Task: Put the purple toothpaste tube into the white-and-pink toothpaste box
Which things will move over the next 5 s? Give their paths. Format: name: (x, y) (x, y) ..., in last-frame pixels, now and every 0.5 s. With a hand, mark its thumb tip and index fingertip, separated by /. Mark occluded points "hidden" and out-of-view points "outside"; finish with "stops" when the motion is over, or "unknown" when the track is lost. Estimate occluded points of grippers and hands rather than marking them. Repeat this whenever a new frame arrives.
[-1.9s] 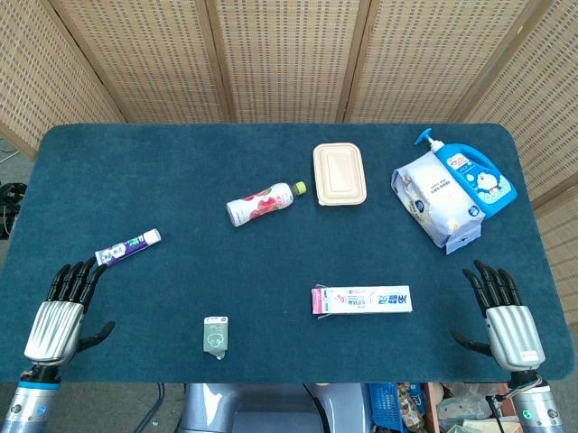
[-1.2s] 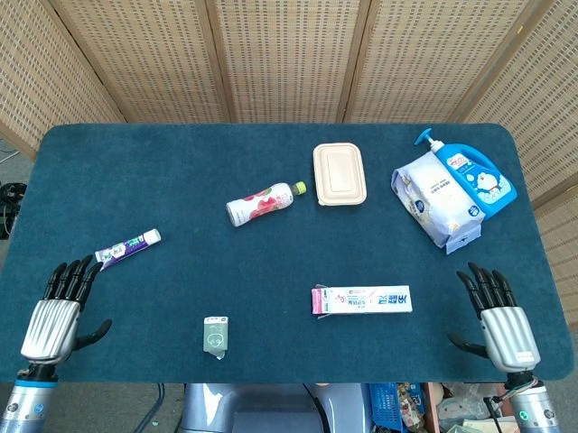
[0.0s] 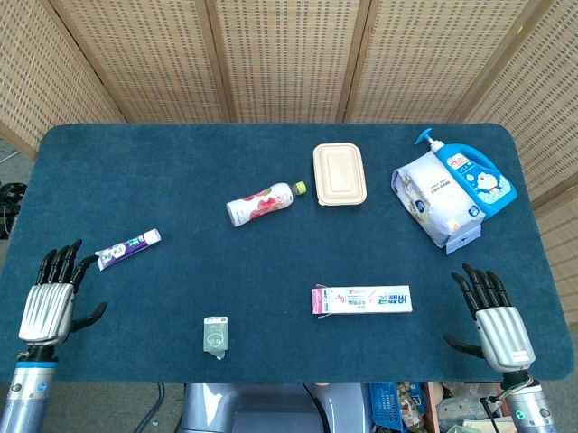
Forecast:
purple toothpaste tube: (128, 248) (128, 248) (128, 248) (128, 248) (128, 248) (128, 248) (128, 248) (128, 248) (128, 248) (129, 244) (134, 232)
left robot hand: (106, 304)/(98, 257) (103, 280)/(97, 236) (113, 263)/(106, 227) (112, 263)/(105, 231) (111, 265)/(103, 236) (113, 267)/(105, 240) (120, 266)/(114, 243) (119, 263)/(114, 244) (118, 262)/(114, 244) (118, 257)/(115, 241) (121, 242)/(119, 227)

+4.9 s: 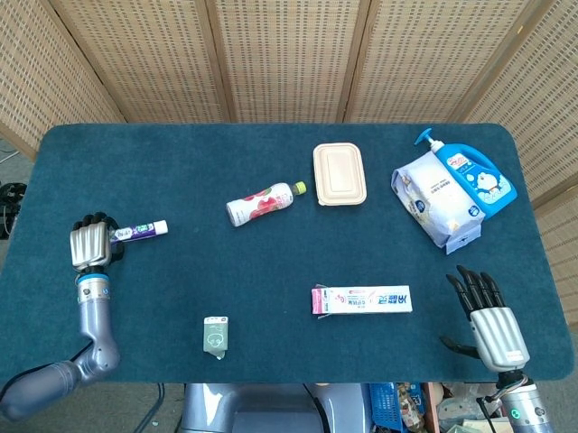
purple toothpaste tube: (134, 233) (137, 228) (146, 223) (159, 222) (167, 227) stops
left robot hand: (120, 244)/(117, 228) (127, 236)/(124, 222) (136, 229)/(134, 216) (147, 228)/(147, 215) (154, 233)/(154, 219) stops
right robot hand: (441, 337)/(447, 275) (441, 338)/(446, 275) (441, 338)/(446, 275) (439, 336)/(444, 274) (429, 334)/(431, 272) (398, 347)/(389, 285) (369, 347)/(353, 288) (364, 336)/(346, 279) (370, 327)/(355, 274) (371, 323)/(359, 276) (368, 320)/(355, 279)

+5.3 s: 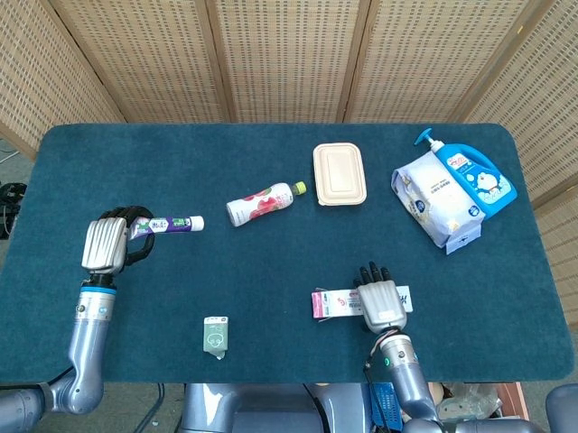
purple toothpaste tube: (165, 226) (167, 227) (174, 229) (195, 239) (227, 259) (228, 262) (232, 269) (238, 274) (243, 278) (248, 281) (253, 284)
white-and-pink toothpaste box: (361, 302) (359, 304) (354, 299) (351, 292) (342, 289) (333, 287) (327, 287) (323, 288) (318, 290) (315, 292) (312, 293)
left robot hand: (151, 233)/(152, 217) (153, 233)/(154, 218) (160, 236)/(162, 221) (180, 247)/(183, 231) (210, 265)/(215, 249) (212, 269)/(217, 253) (215, 275)/(221, 259) (223, 280)/(228, 264) (228, 284)/(234, 268) (232, 287)/(239, 270) (238, 289)/(244, 273)
right robot hand: (367, 318)/(355, 281) (362, 319)/(353, 279) (355, 316)/(350, 276) (349, 309)/(348, 269) (340, 308)/(340, 265) (332, 306)/(331, 262) (327, 305)/(326, 262) (322, 306)/(322, 264) (318, 308)/(318, 265) (315, 309)/(315, 267) (312, 310)/(312, 268)

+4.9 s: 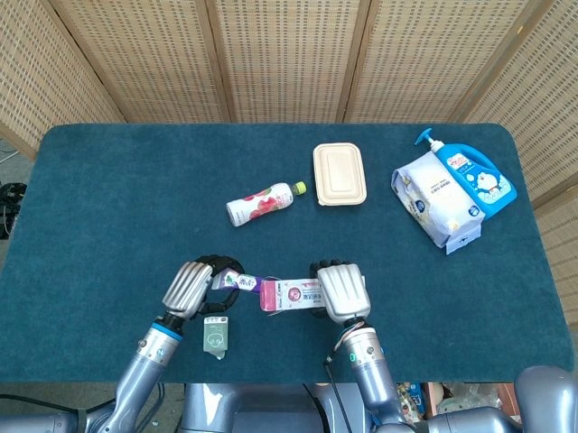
purple toothpaste tube: (252, 283) (259, 287) (265, 291) (267, 293) hidden hidden hidden hidden hidden hidden hidden
white-and-pink toothpaste box: (312, 293) (309, 294) (301, 295) (299, 294) (301, 290) (304, 283) (321, 283) (351, 274) (365, 277) (367, 282) (368, 281)
left robot hand: (237, 289)/(243, 272) (243, 292)/(250, 275) (246, 295)/(255, 276) (247, 304)/(257, 270) (246, 304)/(254, 257) (238, 302)/(245, 253) (219, 305)/(225, 256) (183, 299)/(189, 250) (176, 299)/(181, 249) stops
right robot hand: (312, 310)/(312, 268) (309, 311)/(308, 269) (301, 312)/(302, 269) (298, 311)/(300, 268) (299, 307)/(303, 264) (302, 301)/(307, 258) (319, 300)/(321, 258) (350, 292)/(348, 252) (364, 294)/(359, 255) (367, 300)/(361, 258) (375, 303)/(367, 250)

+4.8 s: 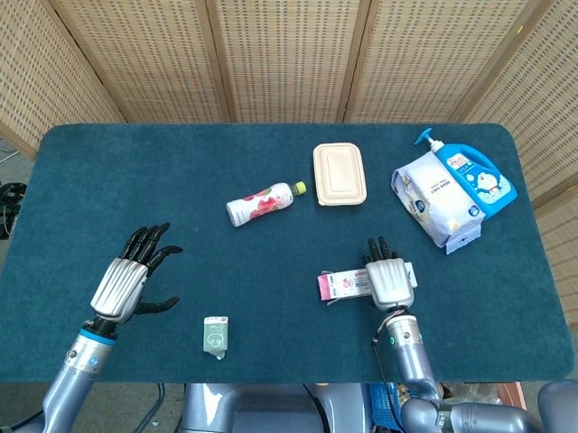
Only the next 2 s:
left robot hand: (178, 299)/(182, 250) (174, 298)/(178, 247) (155, 312)/(155, 256) (135, 322)/(132, 262) (117, 320)/(110, 261)
right robot hand: (370, 301)/(365, 255) (380, 304)/(368, 244) (414, 312)/(414, 251) (447, 318)/(457, 256) (471, 318)/(487, 257)

